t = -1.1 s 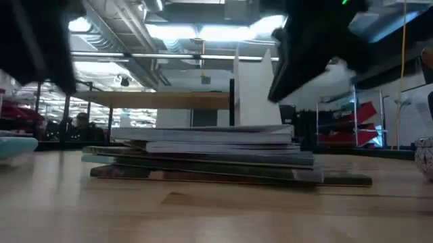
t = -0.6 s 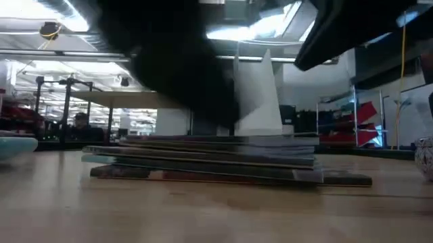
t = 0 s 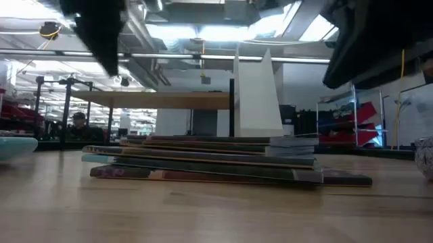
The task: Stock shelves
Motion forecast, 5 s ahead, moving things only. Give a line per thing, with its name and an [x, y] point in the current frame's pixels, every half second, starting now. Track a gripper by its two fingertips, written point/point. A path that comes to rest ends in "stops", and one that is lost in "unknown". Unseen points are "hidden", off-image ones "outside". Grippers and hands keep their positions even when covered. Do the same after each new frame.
dark notebook with purple markings: [229, 173] [229, 173] [229, 173] [229, 173] [235, 173] [241, 173] [242, 173] [243, 173] [247, 175] [242, 175] [242, 174]
teal and black notebook: [206, 165] [206, 165] [206, 165] [206, 165] [213, 165] [219, 165] [220, 165] [231, 166] [254, 167] [247, 167] [248, 166]
orange patterned dark notebook: [202, 156] [204, 156] [207, 155] [208, 155] [214, 156] [221, 156] [221, 156] [232, 156] [253, 157] [246, 157] [246, 157]
orange patterned dark notebook: [217, 147] [216, 147] [215, 147] [215, 147] [219, 147] [224, 148] [225, 148] [235, 148] [256, 148] [247, 148] [248, 148]
maroon and black notebook: [222, 141] [220, 141] [218, 141] [217, 140] [221, 140] [224, 140] [225, 140] [235, 139] [256, 138] [242, 140] [244, 140]
left gripper: [116, 76]/[111, 76] [90, 107]/[82, 107] [64, 139]/[53, 139] [71, 176]/[57, 177] [124, 183]/[111, 184] [182, 160]/[172, 162] [138, 128]/[131, 129] [84, 148]/[77, 148] [115, 173]/[108, 175] [103, 173]/[94, 175] outside
right gripper: [324, 83]/[332, 88] [320, 101]/[327, 105] [316, 119]/[321, 122] [269, 122]/[273, 125] [239, 130]/[244, 133] [228, 128]/[233, 131] [288, 125]/[294, 128] [346, 149]/[354, 151] [341, 155]/[350, 157] [326, 147]/[334, 148] [327, 105]/[334, 107]

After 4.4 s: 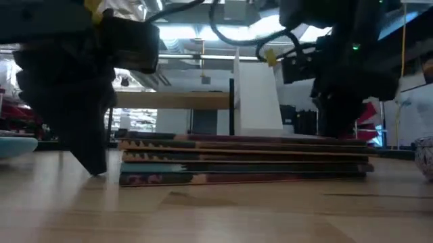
left gripper: [103, 173]/[94, 175] outside outside outside [107, 5]/[105, 7] [95, 0]/[93, 2] [99, 30]/[97, 33] [106, 43]/[105, 47] stops
right gripper: [326, 155]/[334, 157] [327, 113]/[334, 116] [328, 71]/[333, 74] [347, 43]/[350, 47] [378, 24]/[380, 28] [380, 22]/[382, 26] [368, 24]/[370, 28] [346, 41]/[348, 45] [338, 61]/[340, 65] stops

